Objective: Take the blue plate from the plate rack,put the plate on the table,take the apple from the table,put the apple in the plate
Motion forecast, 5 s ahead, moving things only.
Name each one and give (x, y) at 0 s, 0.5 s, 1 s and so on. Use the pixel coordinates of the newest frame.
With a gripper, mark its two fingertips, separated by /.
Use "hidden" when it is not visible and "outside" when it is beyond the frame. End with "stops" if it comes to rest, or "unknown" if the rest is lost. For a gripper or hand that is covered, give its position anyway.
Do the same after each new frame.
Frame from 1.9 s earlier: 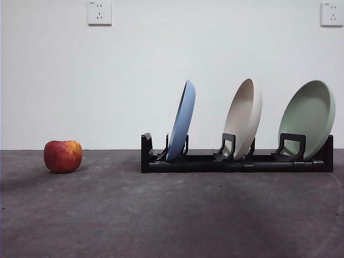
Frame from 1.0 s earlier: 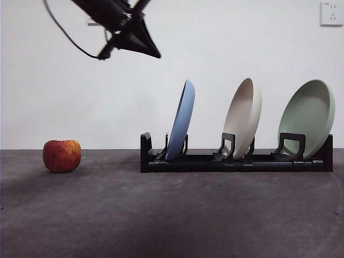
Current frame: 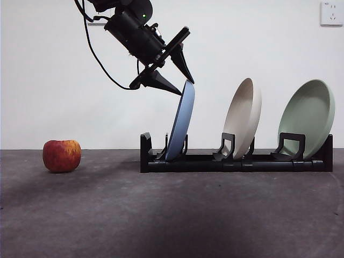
blue plate: (181, 120) (180, 113) (179, 82) (183, 19) hidden hidden (113, 60) (128, 176) (133, 204) stops
left gripper: (182, 95)/(194, 83) (182, 81)/(192, 78) (178, 43)/(188, 45) outside outside outside outside (161, 169)/(169, 179) (160, 155)/(183, 166) outside outside
right gripper: outside outside outside outside outside outside outside outside outside (260, 19)/(268, 26) (104, 60)/(137, 69)

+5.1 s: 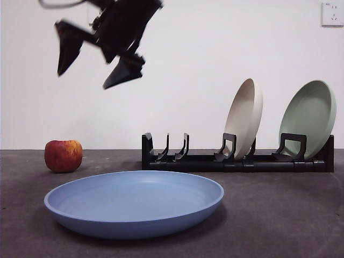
red apple: (63, 156) (63, 156) (63, 156) (63, 156) (63, 156) (60, 156) (58, 157) (72, 82) (77, 33) (120, 7) (152, 128)
right gripper: (59, 76)/(104, 88) (44, 105)/(89, 111) (36, 121)/(81, 126) (42, 120)/(88, 127) (36, 133)/(82, 138) (32, 155)/(78, 157) (36, 156)/(76, 159) (47, 83)/(95, 86) (47, 30)/(105, 42) (91, 2)/(150, 12) (119, 127)/(181, 130)

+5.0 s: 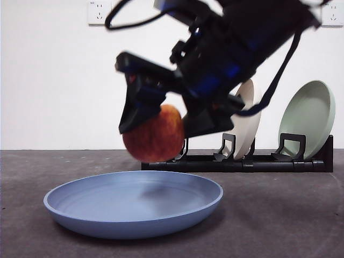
red apple: (154, 133) (140, 175) (143, 181) stops
right gripper: (120, 132)/(183, 135) (106, 173)/(169, 175) (102, 110)/(167, 125) (203, 30)/(207, 31) outside outside outside outside outside outside outside

